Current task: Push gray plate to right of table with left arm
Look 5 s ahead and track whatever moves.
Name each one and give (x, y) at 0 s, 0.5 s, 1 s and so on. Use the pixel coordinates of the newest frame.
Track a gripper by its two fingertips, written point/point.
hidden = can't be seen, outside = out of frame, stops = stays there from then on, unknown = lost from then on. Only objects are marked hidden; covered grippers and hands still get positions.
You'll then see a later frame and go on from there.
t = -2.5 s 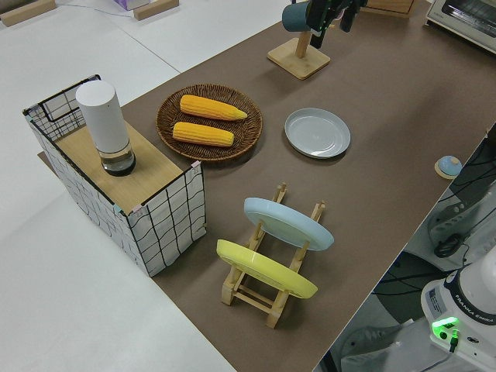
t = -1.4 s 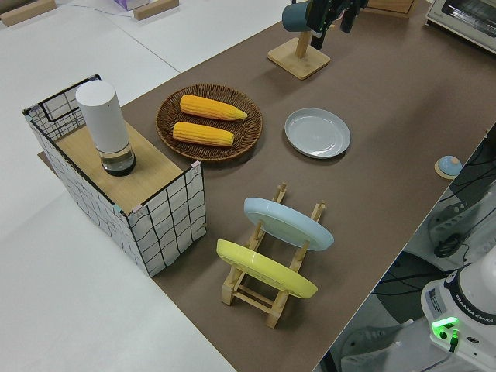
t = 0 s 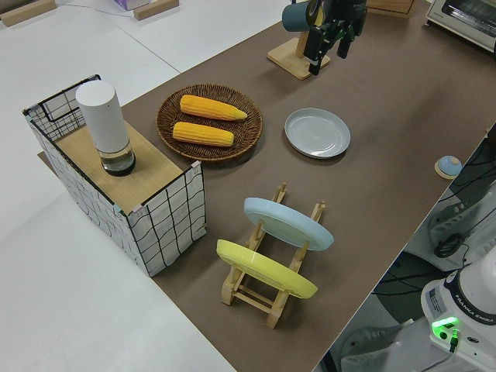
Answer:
black robot gripper: (314, 74)/(342, 57) (309, 87)/(337, 70) (305, 101)/(331, 84) (301, 115)/(326, 97) (298, 128)/(322, 110) (295, 140)/(319, 122) (293, 150)/(316, 131) (292, 154)/(314, 135) (291, 158)/(312, 139) (294, 156)/(308, 143) (297, 153)/(304, 146)

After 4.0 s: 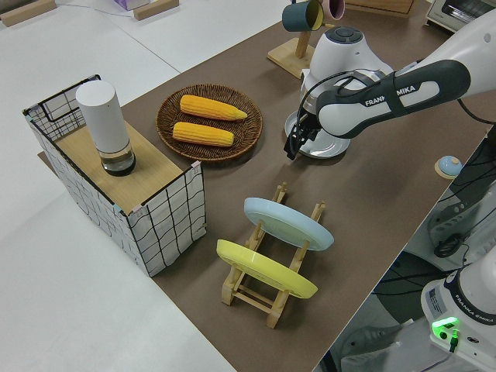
gray plate: (317, 133) (317, 133) (317, 133) (320, 131) (329, 124) (337, 117) (347, 112) (358, 106) (373, 96) (388, 86) (397, 80)
black robot gripper: (291, 158)/(312, 139) (294, 156)/(308, 143) (297, 153)/(304, 146) (302, 150)/(305, 146) (312, 142)/(315, 139) (322, 136)/(325, 133) (332, 129)/(335, 126) (344, 122)/(347, 119) (360, 112)/(363, 109) (376, 102)/(379, 99) (387, 96)/(389, 93)

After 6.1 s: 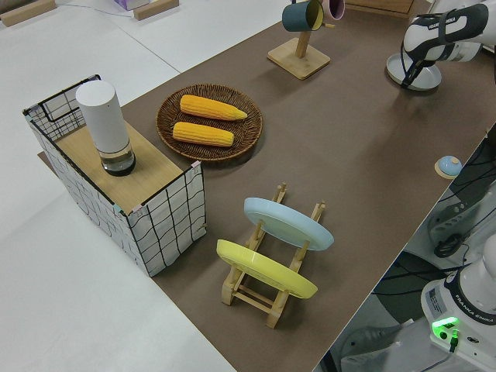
black robot gripper: (404, 87)/(406, 84) (402, 89)/(411, 80) (399, 91)/(414, 76) (393, 88)/(409, 73) (383, 86)/(399, 72) (368, 86)/(386, 72) (351, 85)/(372, 70) (334, 87)/(358, 72) (323, 82)/(349, 67) (317, 71)/(346, 56) (312, 60)/(343, 44)

